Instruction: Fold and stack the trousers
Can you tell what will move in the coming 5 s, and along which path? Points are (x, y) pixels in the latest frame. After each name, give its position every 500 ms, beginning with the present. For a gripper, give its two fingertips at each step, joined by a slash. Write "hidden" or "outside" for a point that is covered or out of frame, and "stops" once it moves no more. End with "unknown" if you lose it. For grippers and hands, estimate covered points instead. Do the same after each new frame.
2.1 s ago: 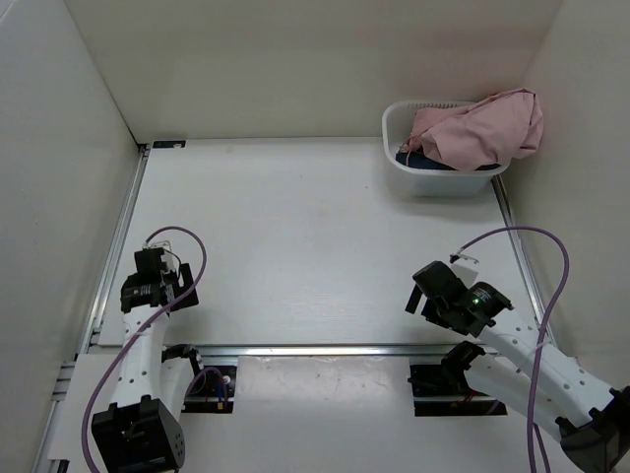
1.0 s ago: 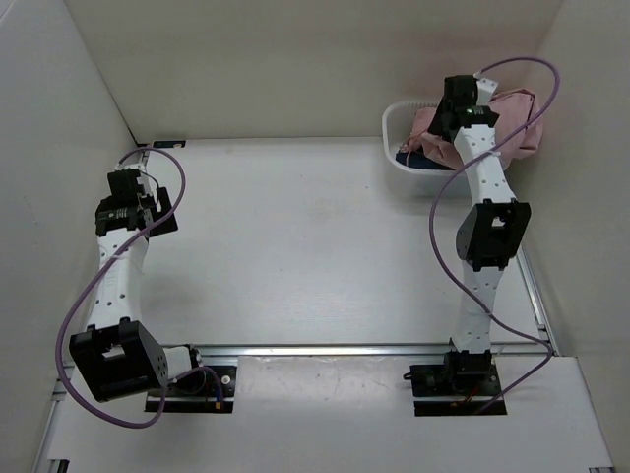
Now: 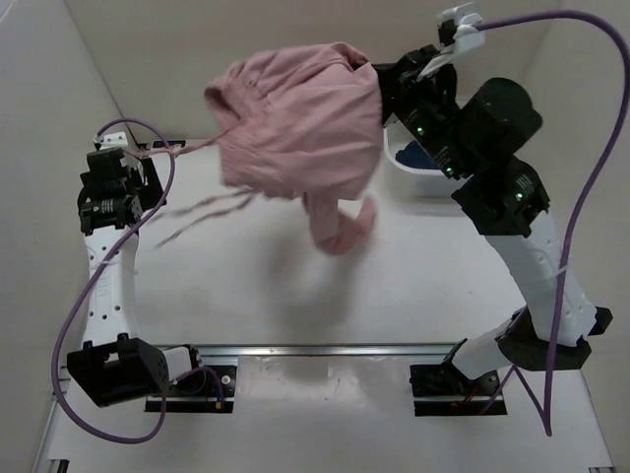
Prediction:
pink drawstring trousers: (300, 133) (275, 262) (275, 264) (278, 259) (301, 251) (307, 264) (301, 266) (301, 263) (304, 257) (296, 253) (287, 249)
robot's left gripper: (116, 204)/(152, 194) (109, 212)/(147, 201) (177, 304)/(209, 305) (193, 288)/(193, 288) (152, 255)/(152, 255) (141, 301)/(166, 296) (120, 309)/(145, 296) (140, 305)/(141, 305) (92, 278)/(92, 278) (80, 269)/(80, 269) (68, 259)/(68, 258)
robot's right gripper: (349, 66)/(349, 66) (348, 192)/(378, 193) (286, 236)/(315, 225) (288, 214)/(288, 214) (408, 239)/(434, 255) (385, 232)/(416, 245) (359, 256)/(383, 255) (366, 260)/(366, 260) (459, 250)/(459, 250) (496, 247)/(496, 247) (511, 230)/(511, 230)

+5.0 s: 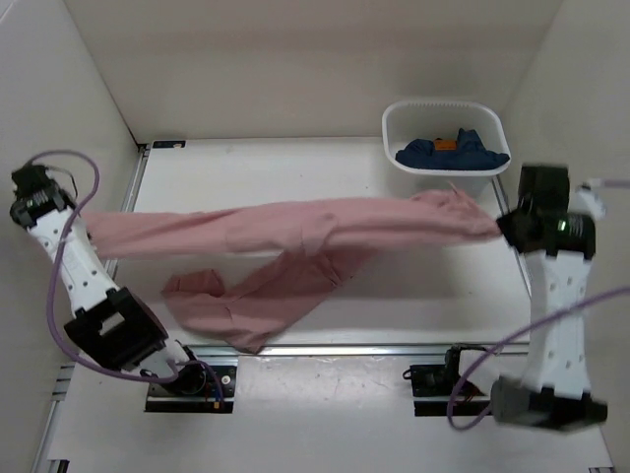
pink drawstring trousers: (285, 246) (318, 317) (319, 318) (319, 318) (305, 299) (297, 287) (295, 286) (295, 286) (292, 283) (287, 277) (287, 279)
robot's left gripper: (68, 259)/(68, 259) (91, 343)/(117, 330) (192, 264)/(217, 268) (197, 293)/(212, 298) (192, 263)/(192, 263) (166, 275)/(192, 274) (185, 222)/(213, 224) (218, 233)/(223, 234) (159, 190)/(159, 190) (155, 215)/(155, 215) (131, 242)/(153, 234)
robot's right gripper: (511, 231)/(511, 231) (511, 279)/(527, 312) (472, 239)/(494, 263) (446, 249)/(467, 270) (451, 270)/(451, 270) (451, 259)/(459, 264) (452, 242)/(472, 254) (436, 249)/(452, 259) (464, 250)/(464, 250) (449, 240)/(462, 249) (422, 245)/(439, 258)

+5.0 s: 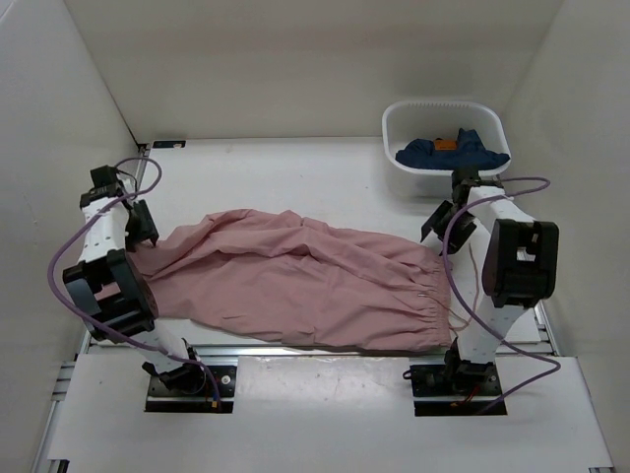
pink drawstring trousers: (287, 279) (286, 280) (287, 281) (288, 281) (288, 282) (287, 282) (284, 280) (280, 278) (290, 263) (287, 278) (283, 282)
robot's left gripper: (135, 249)/(155, 242) (136, 246)/(163, 235) (127, 270)/(156, 255) (154, 298)/(184, 290) (170, 290)/(172, 289) (147, 270)/(147, 270) (128, 229)/(128, 229) (120, 217)/(120, 217) (98, 164)/(98, 164) (105, 273)/(105, 273) (90, 252)/(90, 252)
robot's right gripper: (424, 241)/(440, 254) (422, 251)/(435, 261) (425, 255)/(435, 262) (423, 253)/(444, 266) (429, 256)/(449, 267) (441, 260)/(441, 260) (438, 238)/(463, 258) (434, 264)/(440, 272) (464, 237)/(464, 237) (477, 258)/(477, 258) (473, 267)/(473, 267)

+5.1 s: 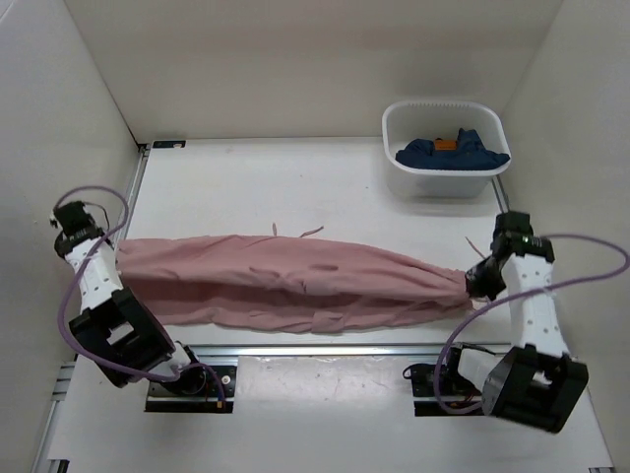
pink drawstring trousers: (282, 282) (278, 297) (278, 297) (289, 281) (307, 256) (311, 258) (316, 261) (289, 260) stops
robot's left gripper: (93, 278)/(93, 278) (84, 328)/(107, 313) (99, 308)/(125, 296) (127, 301)/(149, 298) (144, 283)/(166, 281) (145, 287)/(167, 284) (169, 278)/(191, 280) (177, 273)/(198, 278) (176, 273)/(198, 278) (173, 272)/(196, 277) (172, 270)/(195, 273)
robot's right gripper: (471, 293)/(471, 293) (483, 290)/(500, 315) (446, 296)/(448, 297) (454, 288)/(454, 288) (458, 230)/(486, 249) (448, 255)/(468, 277) (489, 263)/(489, 263) (341, 240)/(341, 240) (308, 260)/(308, 260) (263, 277)/(291, 254) (342, 265)/(342, 265)

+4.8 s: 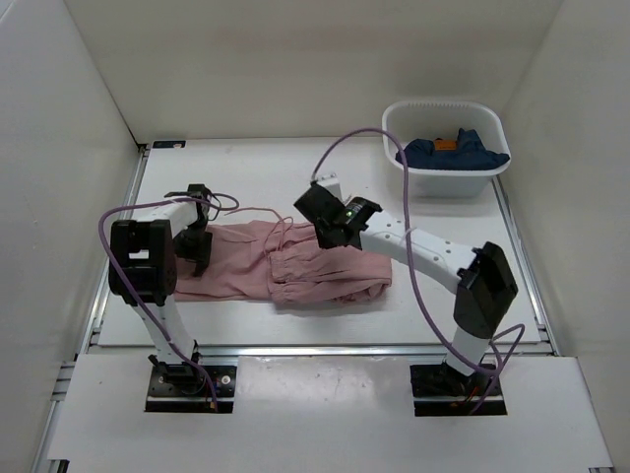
pink drawstring trousers: (285, 262) (285, 262) (285, 262) (321, 255) (329, 252) (303, 247) (297, 247) stops
robot's left gripper: (172, 270)/(195, 274) (172, 270)/(195, 274) (172, 268)/(196, 271) (178, 255)/(203, 257) (243, 263)/(263, 265) (253, 270)/(254, 270) (211, 258)/(231, 254) (229, 234)/(251, 235) (229, 283)/(251, 287) (170, 212)/(205, 211) (120, 245)/(154, 235)
robot's right gripper: (329, 239)/(331, 238) (329, 256)/(359, 251) (368, 263)/(399, 274) (428, 260)/(429, 261) (327, 235)/(329, 234) (279, 225)/(281, 224) (240, 252)/(267, 228) (339, 258)/(339, 258) (345, 270)/(345, 270) (397, 224)/(430, 234) (465, 231)/(499, 249)

